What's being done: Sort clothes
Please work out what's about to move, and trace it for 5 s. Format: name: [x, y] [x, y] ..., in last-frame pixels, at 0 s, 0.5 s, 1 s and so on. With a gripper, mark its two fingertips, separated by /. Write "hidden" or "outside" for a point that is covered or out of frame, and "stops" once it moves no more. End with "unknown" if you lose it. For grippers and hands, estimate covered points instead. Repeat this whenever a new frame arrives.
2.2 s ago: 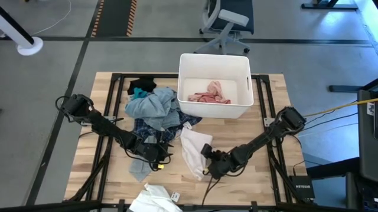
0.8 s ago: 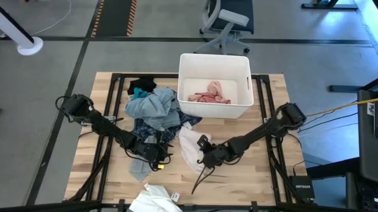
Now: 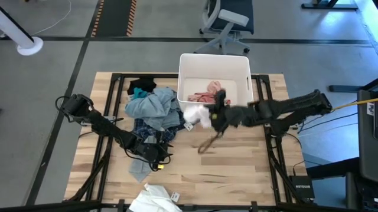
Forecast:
pale pink garment: [198, 116] [205, 79] [213, 84] [212, 79] [218, 92] [221, 95] stops
white shorts: [155, 202] [155, 202] [155, 202] [155, 202] [155, 202] [155, 202] [155, 202] [155, 202] [155, 202] [154, 198] [163, 180]
robot's left gripper: [174, 147]/[173, 154] [174, 147]/[173, 154] [174, 147]/[173, 154] [172, 148]/[172, 154] [164, 157]/[163, 164] [159, 168]/[157, 175] [157, 183]/[153, 189] [160, 194]/[156, 201] [160, 190]/[157, 197] [159, 182]/[159, 183] [174, 153]/[174, 153]
robot's right gripper: [204, 107]/[204, 107] [214, 68]/[214, 68] [218, 76]/[218, 75] [218, 71]/[221, 62] [218, 84]/[219, 73] [230, 92]/[230, 82] [227, 109]/[226, 98] [225, 122]/[224, 111] [222, 139]/[221, 128] [219, 144]/[218, 133] [215, 143]/[215, 133]

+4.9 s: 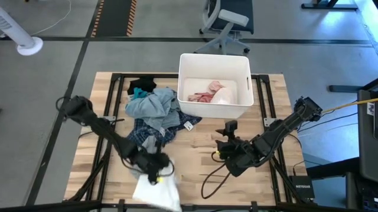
white shorts: [158, 186] [184, 154] [184, 153] [185, 152] [186, 152] [189, 161] [191, 166] [191, 166] [191, 166] [194, 168] [197, 160]
robot's left gripper: [171, 161]/[171, 161] [182, 138]/[182, 139] [182, 131]/[183, 138] [178, 148]/[177, 156] [173, 152]/[172, 160] [182, 159]/[181, 167] [190, 160]/[189, 168] [184, 145]/[186, 151] [186, 148]/[187, 154] [184, 154]/[184, 154] [178, 146]/[178, 147]
robot's right gripper: [217, 142]/[216, 132] [208, 154]/[207, 145] [199, 175]/[197, 166] [193, 179]/[190, 171] [197, 167]/[197, 166] [197, 173]/[197, 172] [197, 172]/[197, 171] [197, 172]/[197, 171] [197, 172]/[197, 172] [205, 174]/[205, 173] [218, 161]/[218, 160]

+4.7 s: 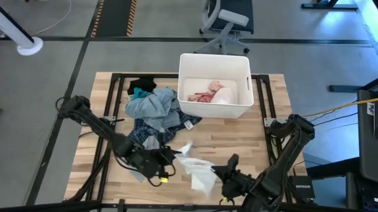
white shorts: [197, 169] [197, 154] [200, 155] [195, 164] [198, 177] [201, 152] [208, 147] [210, 146] [209, 150] [205, 158] [201, 161]
robot's left gripper: [181, 153]/[181, 153] [176, 142]/[176, 143] [172, 143]/[172, 144] [166, 166]/[166, 167] [171, 157]/[171, 157] [180, 131]/[180, 131] [176, 125]/[176, 130] [185, 149]/[185, 155] [181, 158]/[181, 164] [174, 171]/[173, 178] [173, 167]/[172, 174]
robot's right gripper: [212, 169]/[212, 168] [219, 159]/[219, 158] [218, 156]/[218, 155] [219, 170]/[219, 169] [222, 160]/[222, 159] [226, 139]/[226, 138] [231, 142]/[231, 135] [217, 166]/[217, 157] [216, 183]/[214, 173] [215, 194]/[211, 184] [229, 169]/[224, 162]

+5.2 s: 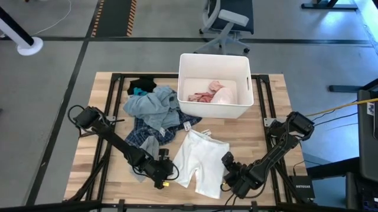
white shorts: [201, 161] [201, 161] [198, 161] [191, 158] [187, 154] [186, 155] stops
robot's right gripper: [228, 169]/[223, 163] [224, 164]/[222, 162] [216, 165]/[216, 165] [197, 152]/[196, 152] [187, 147]/[186, 145] [178, 147]/[176, 137] [188, 148]/[185, 138] [214, 158]/[209, 151] [207, 161]/[202, 156] [198, 162]/[197, 162] [179, 163]/[179, 162]

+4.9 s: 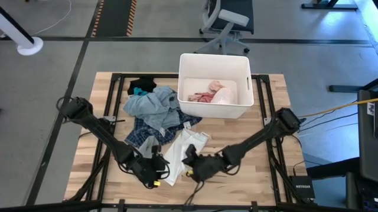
white shorts: [184, 155] [181, 155] [181, 155] [182, 155] [186, 164] [185, 164] [185, 164] [185, 164] [185, 164] [183, 164] [180, 163]
robot's left gripper: [169, 164]/[169, 171] [166, 159]/[165, 167] [166, 158]/[165, 166] [170, 160]/[170, 166] [178, 171]/[178, 178] [189, 147]/[190, 154] [190, 138]/[191, 144] [191, 138]/[192, 144] [193, 142]/[193, 143] [185, 140]/[186, 140] [174, 139]/[174, 139]
robot's right gripper: [183, 162]/[183, 162] [170, 165]/[168, 162] [180, 165]/[175, 157] [196, 155]/[195, 147] [203, 161]/[204, 152] [204, 165]/[206, 157] stops

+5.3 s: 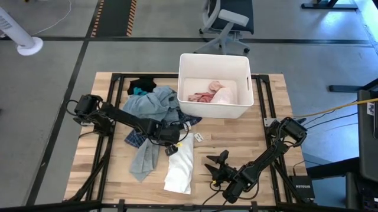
robot's left gripper: [173, 138]/[174, 140] [173, 152]/[173, 157] [169, 180]/[167, 185] [170, 178]/[168, 183] [170, 178]/[168, 183] [169, 176]/[168, 179] [167, 186]/[167, 187] [165, 188]/[165, 189] [159, 190]/[156, 197] [167, 171]/[165, 179] [170, 160]/[169, 167]
robot's right gripper: [205, 164]/[207, 156] [205, 164]/[207, 156] [205, 163]/[206, 155] [204, 164]/[206, 156] [204, 164]/[206, 156] [204, 164]/[206, 156] [204, 164]/[206, 156] [204, 164]/[206, 156] [205, 164]/[206, 156] [205, 162]/[205, 155] [199, 163]/[193, 160]

